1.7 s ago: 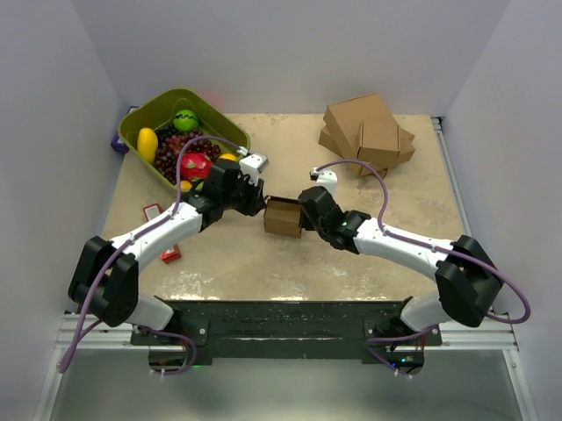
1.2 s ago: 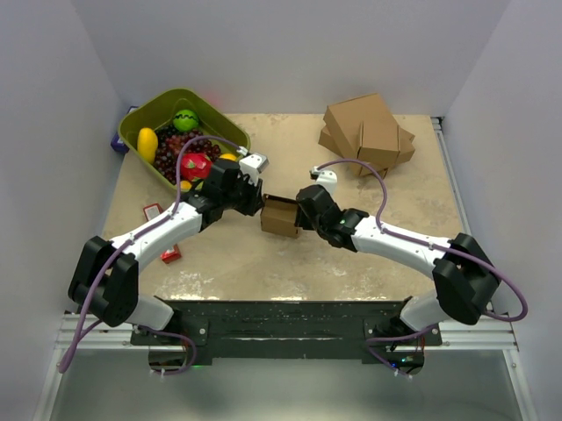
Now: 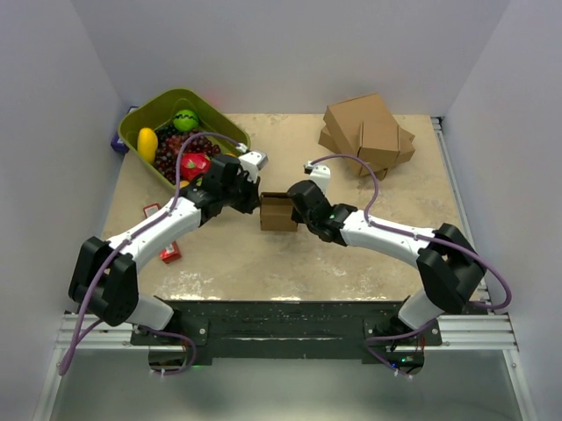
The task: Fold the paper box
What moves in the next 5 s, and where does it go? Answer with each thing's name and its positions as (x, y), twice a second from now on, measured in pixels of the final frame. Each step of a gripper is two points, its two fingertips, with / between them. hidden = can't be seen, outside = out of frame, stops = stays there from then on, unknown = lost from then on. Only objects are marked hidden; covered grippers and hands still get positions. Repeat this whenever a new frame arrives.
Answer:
robot's right gripper: (297, 207)/(299, 208) (298, 206)/(300, 206) (298, 206)/(300, 207) (296, 208)/(302, 208) (288, 209)/(308, 212) stops

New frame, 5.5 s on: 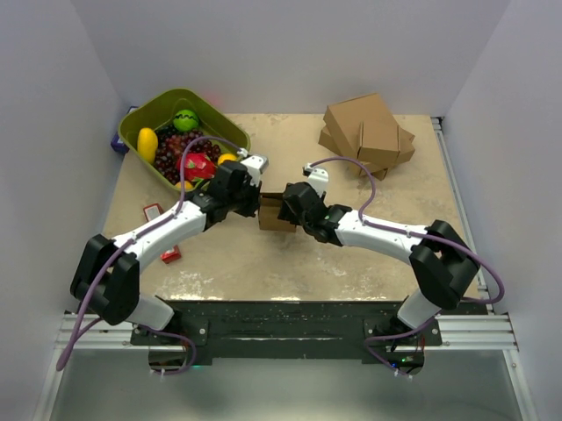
robot's left gripper: (258, 206)/(258, 206) (260, 207)/(260, 207) (259, 206)/(260, 207) (255, 194)/(262, 197) (258, 201)/(259, 202) (261, 202)/(261, 202) stops

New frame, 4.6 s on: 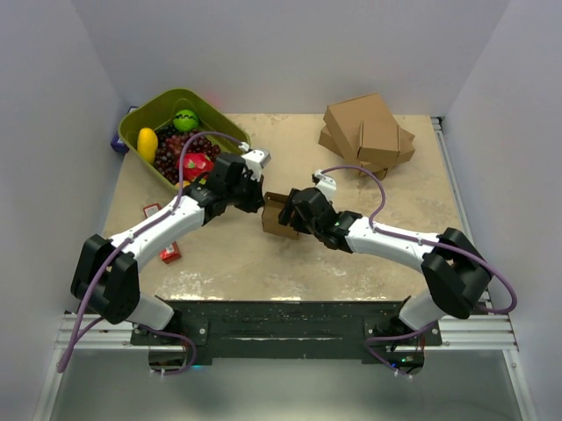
robot's left gripper: (264, 203)/(264, 203) (263, 205)/(263, 205) (262, 212)/(262, 212) (251, 207)/(267, 216) (247, 201)/(267, 213) (256, 194)/(272, 201) (258, 195)/(269, 200) (258, 200)/(268, 204) (258, 203)/(268, 208) (254, 198)/(271, 205) (251, 193)/(268, 200)
robot's right gripper: (282, 214)/(303, 220) (282, 214)/(303, 220) (282, 214)/(305, 220) (284, 217)/(312, 221) (285, 210)/(313, 211) (305, 191)/(324, 195) (300, 203)/(315, 206) (299, 205)/(312, 207) (299, 211)/(311, 213) (297, 206)/(317, 210) (294, 207)/(314, 211)

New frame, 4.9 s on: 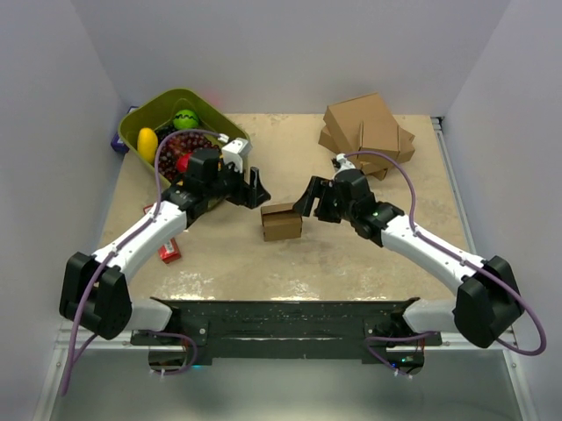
robot's left gripper: (251, 189)/(269, 196) (249, 204)/(267, 209) (250, 205)/(266, 210) (250, 208)/(266, 213) (253, 208)/(268, 212) (254, 211)/(268, 214) (255, 213)/(268, 215) (256, 209)/(269, 209) (259, 210)/(268, 211) stops

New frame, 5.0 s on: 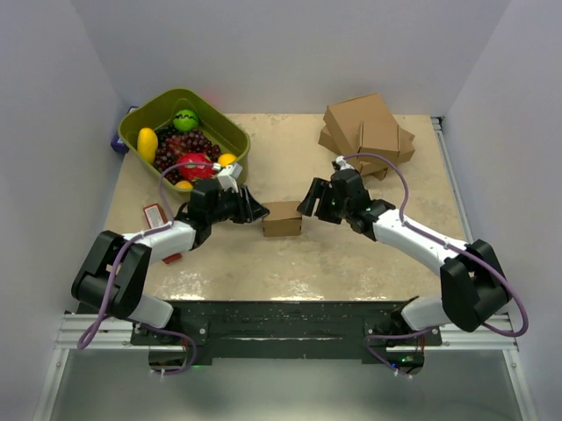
small brown cardboard box: (282, 218) (282, 218) (282, 218) (281, 219) (281, 219) (281, 219) (280, 219) (283, 220) (293, 219) (302, 222) (305, 246)
robot's left gripper: (260, 210)/(267, 211) (261, 210)/(267, 211) (260, 210)/(267, 210) (261, 210)/(267, 210) (261, 209)/(266, 210) (254, 210)/(267, 211) (253, 212)/(264, 213) (261, 215)/(269, 216) (275, 212)/(281, 214) (284, 219)/(292, 224) (274, 242)/(292, 257)
robot's right gripper: (299, 208)/(317, 213) (304, 214)/(319, 218) (306, 215)/(322, 218) (301, 213)/(314, 216) (299, 214)/(310, 217) (300, 214)/(307, 215) (300, 214)/(306, 215) (300, 213)/(306, 214) (306, 215)/(312, 216) (314, 220)/(321, 221) (312, 233)/(332, 232)

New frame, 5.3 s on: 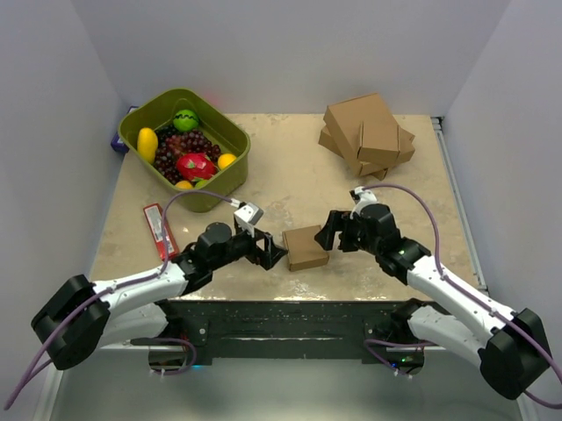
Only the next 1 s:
robot's left gripper: (266, 234)/(286, 249) (253, 189)/(278, 196) (203, 163)/(233, 168)
robot's right gripper: (315, 237)/(338, 236) (309, 204)/(336, 202) (355, 174)/(385, 177)

